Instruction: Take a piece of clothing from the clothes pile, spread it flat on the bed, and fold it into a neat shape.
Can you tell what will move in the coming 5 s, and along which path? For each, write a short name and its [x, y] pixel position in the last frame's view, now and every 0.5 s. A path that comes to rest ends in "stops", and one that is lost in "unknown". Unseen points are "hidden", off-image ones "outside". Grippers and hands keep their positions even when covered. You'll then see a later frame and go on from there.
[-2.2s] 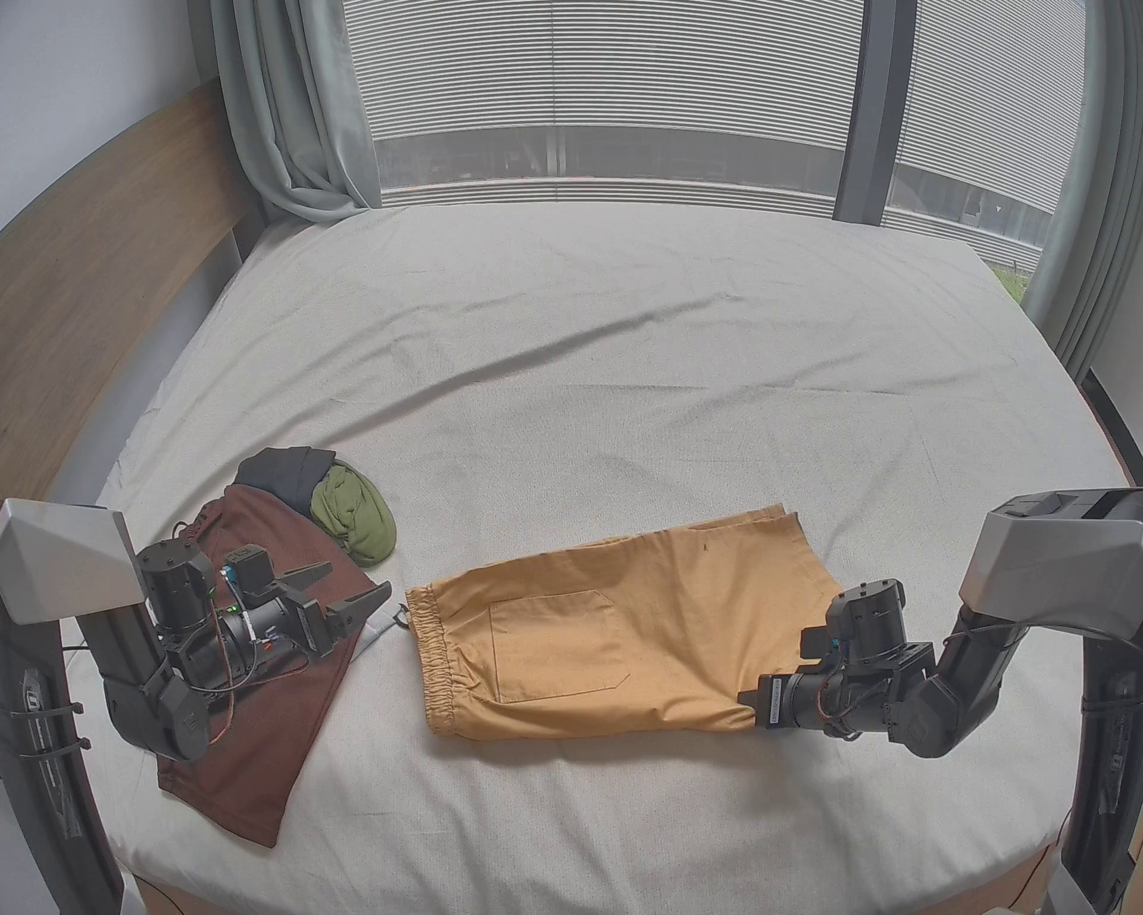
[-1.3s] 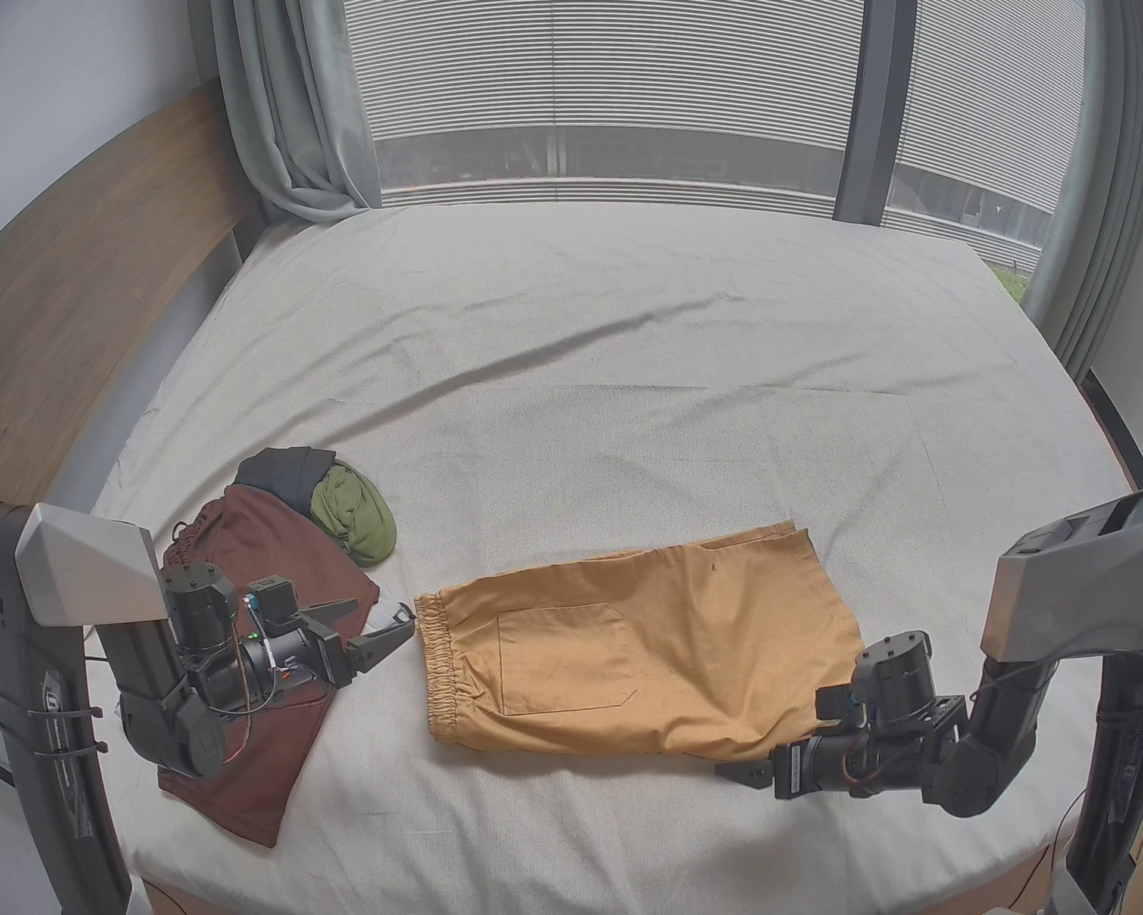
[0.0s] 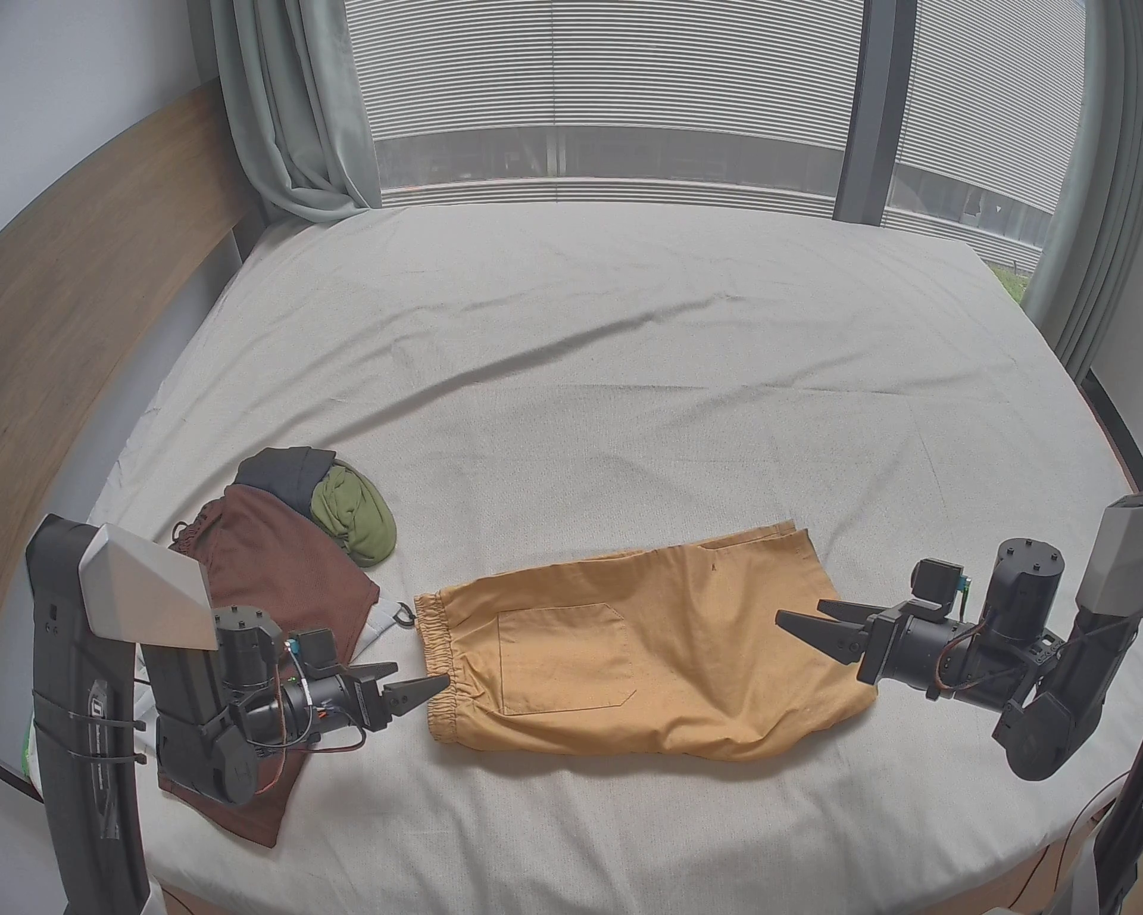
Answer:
tan shorts: [643, 652] [643, 652] [643, 652] [643, 652] [643, 653] [632, 657] [606, 663] [580, 669] [570, 673] stops
robot's left gripper: [403, 677] [426, 672] [447, 675] [458, 666] [457, 668] [453, 670] [420, 659] [367, 658] [326, 667] [338, 665] [398, 622]
robot's right gripper: [827, 612] [825, 603] [824, 602] [822, 602] [821, 605] [818, 611] [817, 617] [803, 640] [796, 653] [790, 658] [786, 661]

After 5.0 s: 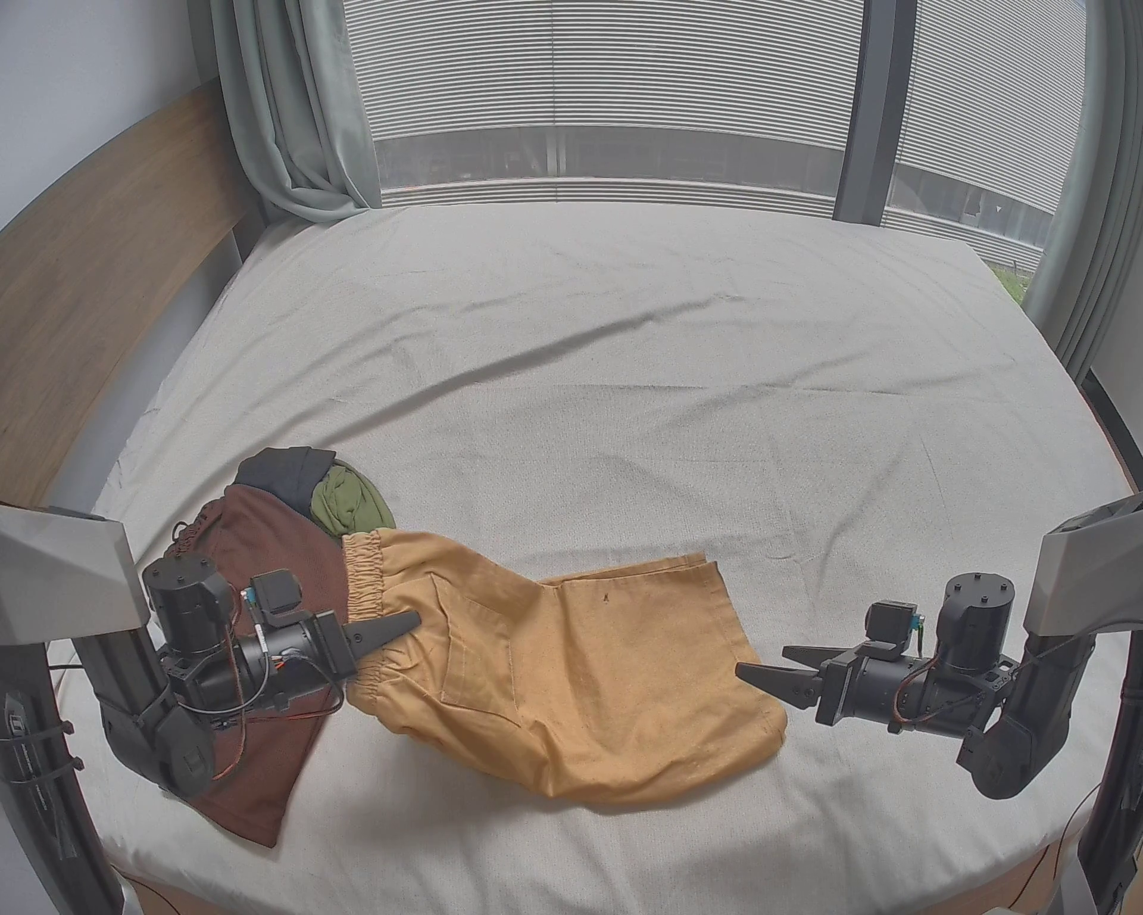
tan shorts: [571, 676] [597, 672] [623, 668] [636, 668] [646, 672] [650, 676] stops
robot's left gripper: [398, 622] [478, 592] [535, 597] [570, 602] [621, 617] [639, 632] [634, 628] [597, 615] [531, 616] [404, 615] [362, 630]
robot's right gripper: [786, 661] [785, 661] [786, 657] [788, 643] [796, 620] [796, 619] [794, 625] stops

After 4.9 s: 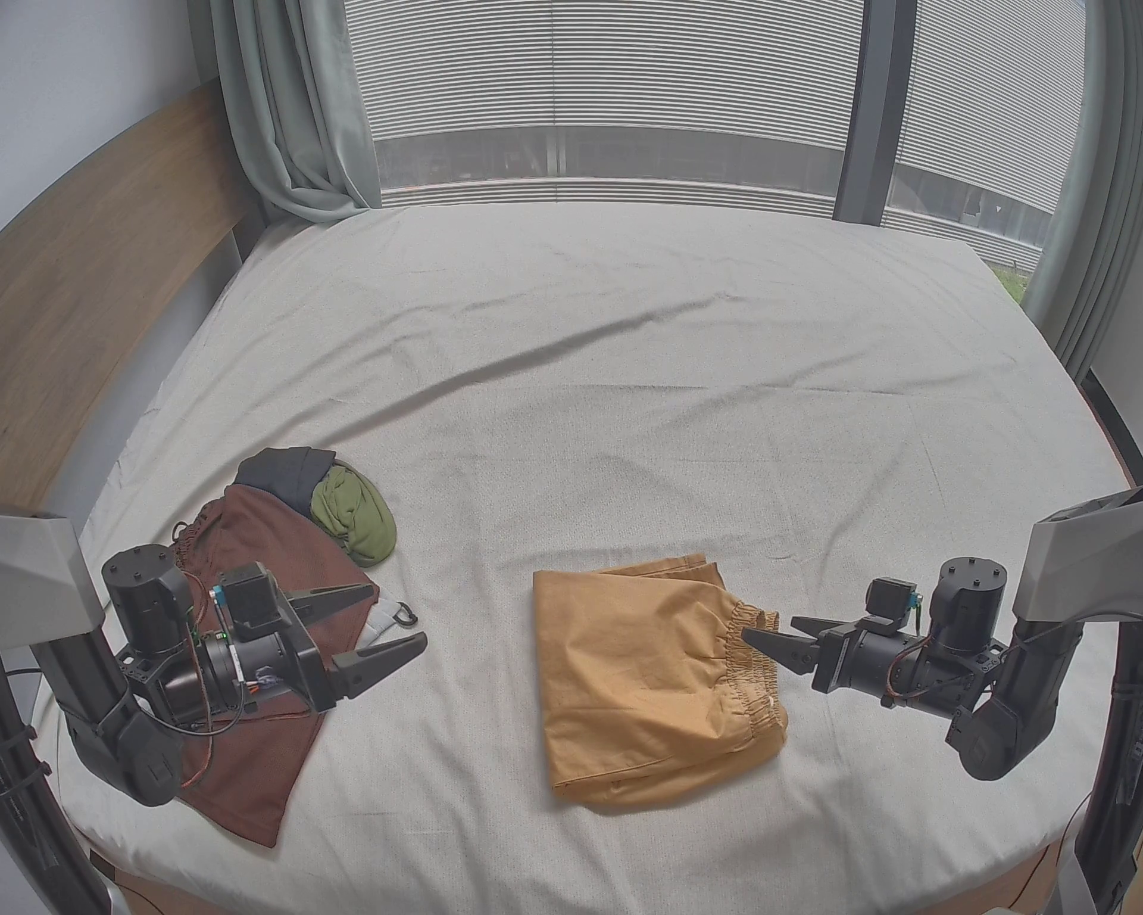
tan shorts: [654, 681] [654, 681] [654, 681] [654, 681] [653, 681] [653, 681] [651, 680] [650, 674] [649, 663] [654, 644] [655, 602]
robot's left gripper: [366, 622] [344, 645] [333, 645] [334, 651] [336, 652] [337, 652] [339, 656] [338, 658] [341, 661] [344, 664] [349, 667]
robot's right gripper: [792, 629] [794, 633] [790, 676] [779, 718] [749, 729] [742, 723] [741, 722] [744, 694] [742, 676] [743, 645] [738, 591]

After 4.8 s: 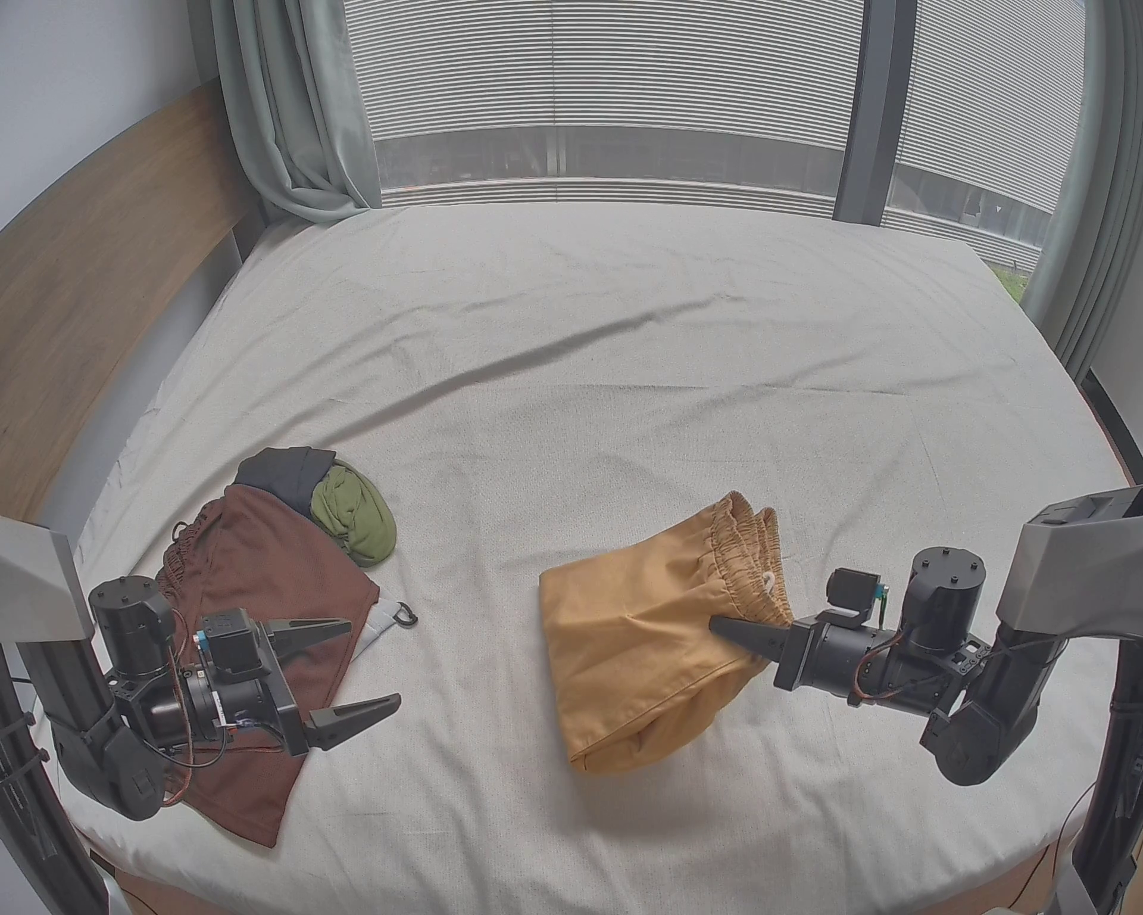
tan shorts: [657, 633] [653, 556] [647, 490] [643, 457] [641, 428] [637, 394] [632, 359] [626, 454] [630, 499] [638, 509] [641, 511]
robot's left gripper: [347, 666] [353, 673] [362, 682] [361, 682] [361, 682] [360, 682] [361, 684] [361, 688] [365, 695] stops
robot's right gripper: [741, 620] [736, 520] [724, 438] [717, 416] [709, 382] [692, 374] [688, 318] [678, 437] [699, 524] [701, 538] [691, 615]

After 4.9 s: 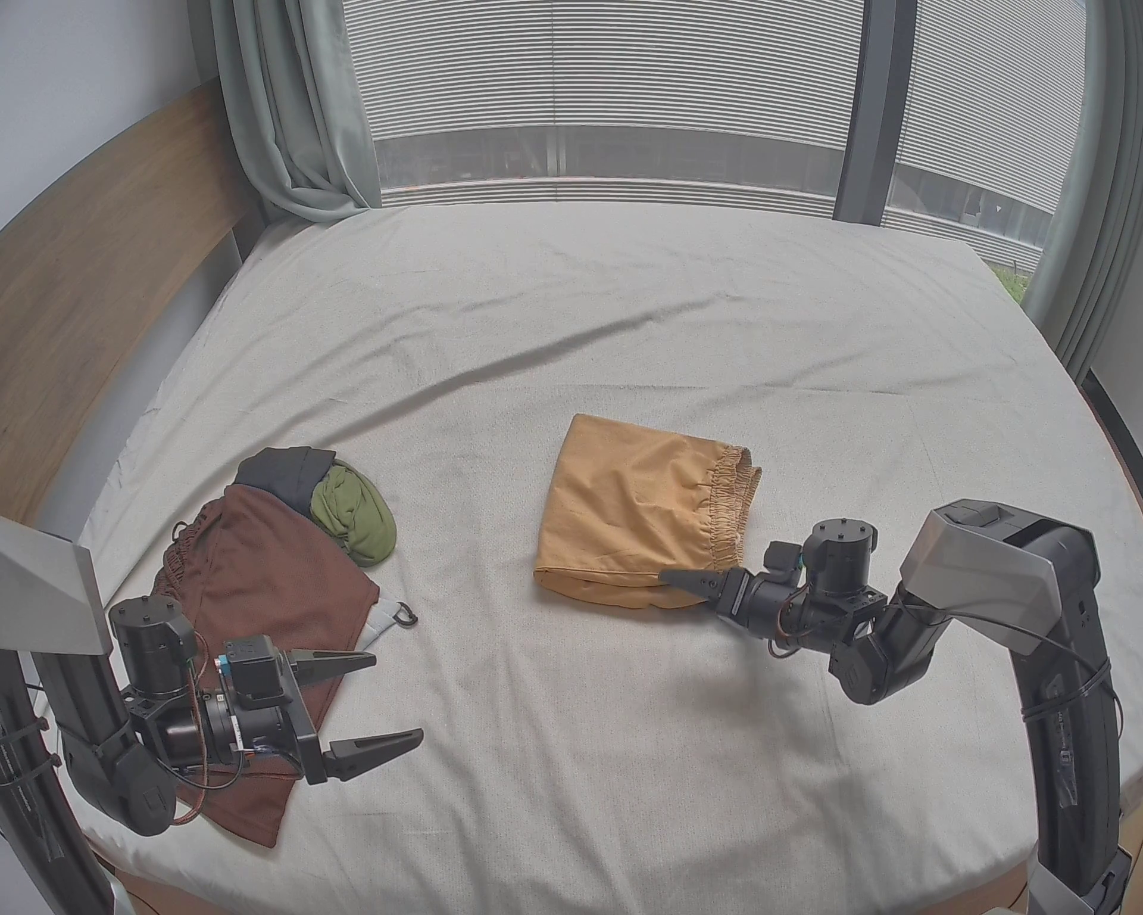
robot's left gripper: [369, 699] [373, 700] [373, 698] [373, 700] [376, 700] [359, 690] [295, 711] [234, 787] outside [124, 906] [106, 828]
robot's right gripper: [698, 597] [652, 589] [683, 484] [704, 522] [714, 509] [803, 509] [957, 531] [1051, 544] [1113, 673] [1106, 770] [1132, 748]

